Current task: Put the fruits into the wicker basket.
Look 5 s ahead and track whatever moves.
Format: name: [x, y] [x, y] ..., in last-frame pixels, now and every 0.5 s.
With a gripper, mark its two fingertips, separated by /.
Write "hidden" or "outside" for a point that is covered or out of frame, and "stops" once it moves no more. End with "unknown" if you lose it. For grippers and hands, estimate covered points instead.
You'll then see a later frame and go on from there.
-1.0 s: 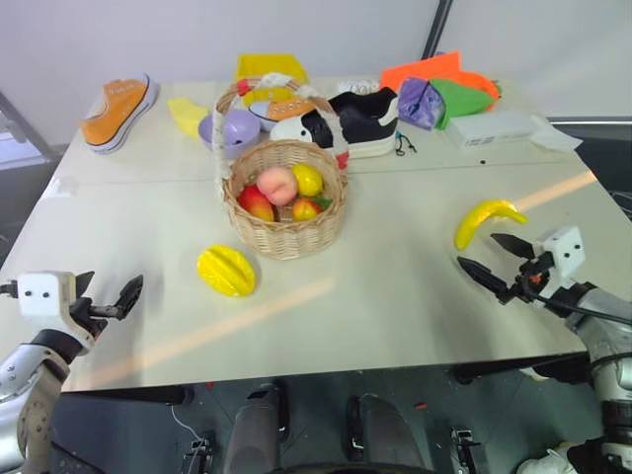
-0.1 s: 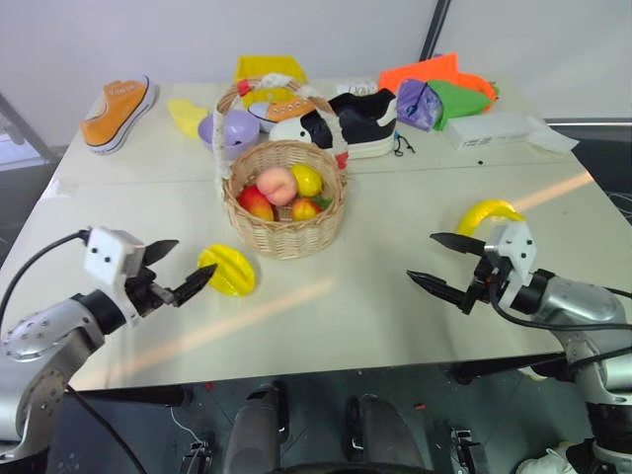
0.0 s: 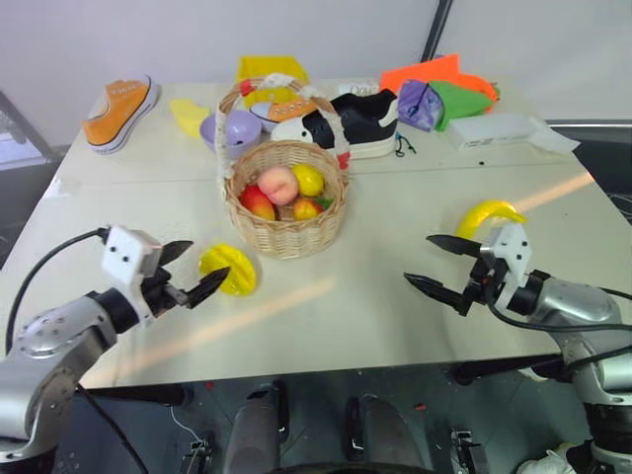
yellow starfruit: [226, 271] [226, 269] [225, 269] [216, 268] [199, 264] [204, 268] [204, 265] [199, 259] [194, 255] [201, 253] [196, 255]
left gripper: [194, 242]/[231, 267] [200, 249]/[241, 264] [201, 255]/[247, 263] [187, 250]/[232, 263] [159, 247]/[205, 260] [167, 270]/[209, 280] [182, 282]/[215, 286] [192, 275]/[209, 276] [190, 265]/[202, 265] [164, 240]/[201, 250] [174, 242]/[211, 258]
right gripper: [426, 237]/[403, 274] [416, 236]/[396, 274] [409, 236]/[390, 275] [410, 237]/[391, 275] [412, 242]/[392, 279] [408, 239]/[388, 276] [405, 238]/[386, 275] [404, 239]/[385, 275] [404, 239]/[384, 276] [403, 238]/[384, 276] [380, 244]/[365, 290]

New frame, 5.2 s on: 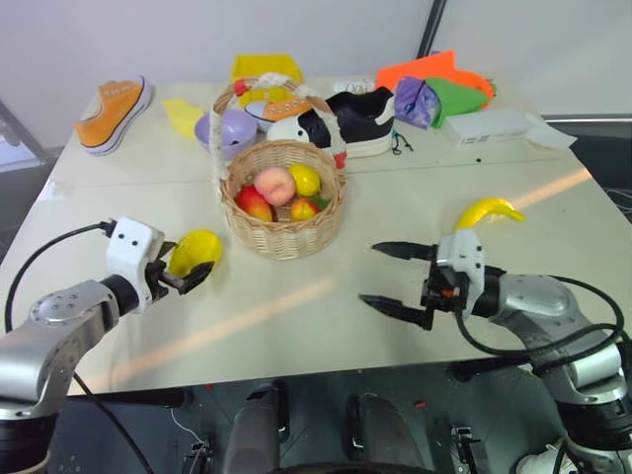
yellow starfruit: [195, 256] [194, 254] [199, 204] [226, 197] [258, 203] [290, 209] [286, 209] [281, 209] [277, 207] [276, 206] [334, 186]
yellow banana: [484, 214] [484, 214] [484, 214] [484, 214] [484, 214] [484, 214] [398, 196] [290, 173] [274, 173] [277, 177] [338, 156]
wicker basket: [285, 193] [285, 193] [285, 193] [285, 193] [285, 193] [285, 193] [281, 192] [275, 192] [271, 192] [270, 191] [334, 169]
pink peach: [278, 185] [278, 185] [278, 185] [278, 185] [279, 186] [279, 187] [274, 186] [268, 186] [263, 185] [262, 184] [324, 166]
yellow lemon: [306, 180] [306, 180] [306, 180] [306, 180] [306, 180] [306, 180] [302, 179] [297, 178] [293, 178] [291, 177] [353, 159]
red mango: [257, 204] [257, 204] [257, 204] [257, 204] [257, 204] [257, 204] [252, 204] [247, 203] [242, 202] [241, 201] [302, 179]
small red-yellow fruit: [307, 210] [307, 210] [307, 210] [309, 210] [312, 209] [315, 208] hidden hidden hidden [299, 205] [359, 187]
left gripper: [178, 243]/[214, 262] [181, 244]/[206, 256] [180, 191]/[209, 210] [224, 188]/[252, 216] [278, 201]/[304, 237] [333, 214]/[357, 259] [284, 212]/[311, 252] [225, 207]/[258, 242] [217, 203]/[252, 236] [226, 201]/[260, 235] [231, 202]/[263, 235]
right gripper: [370, 246]/[357, 295] [348, 251]/[336, 303] [349, 242]/[337, 293] [383, 229]/[368, 272] [426, 216]/[406, 248] [468, 202]/[444, 223] [398, 194]/[383, 212] [312, 180]/[298, 200] [314, 166]/[296, 200] [332, 146]/[311, 177] [394, 125]/[386, 133]

